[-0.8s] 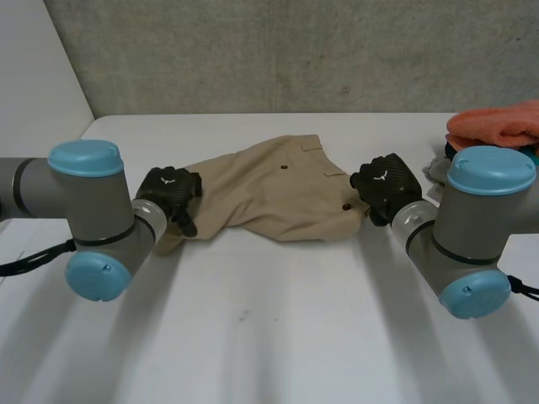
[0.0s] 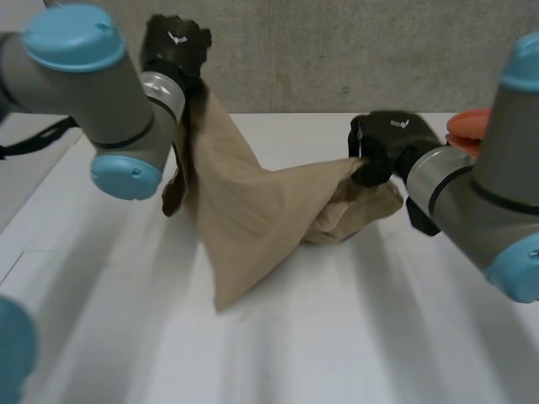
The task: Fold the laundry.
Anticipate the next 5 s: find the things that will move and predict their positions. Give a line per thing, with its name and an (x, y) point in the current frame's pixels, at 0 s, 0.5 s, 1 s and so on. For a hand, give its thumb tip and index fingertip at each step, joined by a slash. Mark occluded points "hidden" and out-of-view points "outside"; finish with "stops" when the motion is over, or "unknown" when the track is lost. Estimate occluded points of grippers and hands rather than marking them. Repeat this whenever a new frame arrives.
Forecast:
khaki shorts: (259, 202) (262, 219) (260, 228) (262, 225) (258, 238) (251, 247) (251, 240) (265, 25) (265, 149) (232, 153) (255, 221)
left robot hand: (193, 91)/(203, 71) (170, 172)/(189, 110) (216, 276)/(226, 205) (223, 261)/(229, 222) (195, 241)/(209, 205) (182, 268)/(198, 231) (176, 259)/(189, 237) outside (168, 176)/(179, 154) outside (181, 113)/(186, 88)
right robot hand: (360, 178)/(355, 156) (351, 201)/(346, 179) (338, 213)/(334, 191) (348, 216)/(340, 194) (353, 254)/(336, 230) (345, 273)/(325, 250) (339, 257)/(322, 234) (350, 8)/(344, 0) (367, 175)/(348, 154) outside (340, 143)/(330, 115)

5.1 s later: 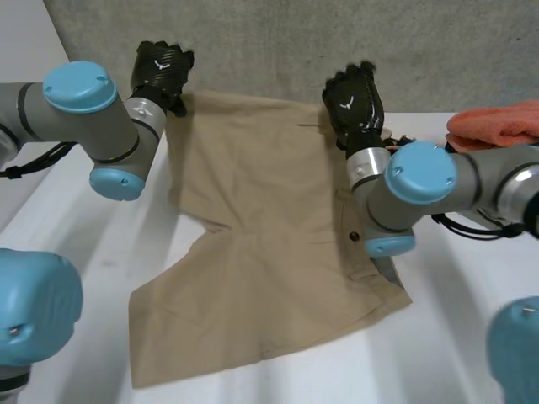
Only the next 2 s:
khaki shorts: (263, 240) (264, 264) (260, 261) (261, 257) (285, 277)
left robot hand: (181, 113)/(186, 88) (151, 181)/(172, 118) (168, 336)/(198, 281) (178, 372)/(211, 316) (174, 375)/(206, 335)
right robot hand: (340, 143)/(330, 115) (392, 259)/(349, 205) (380, 299)/(353, 268) (381, 283)/(368, 260) (419, 336)/(391, 311)

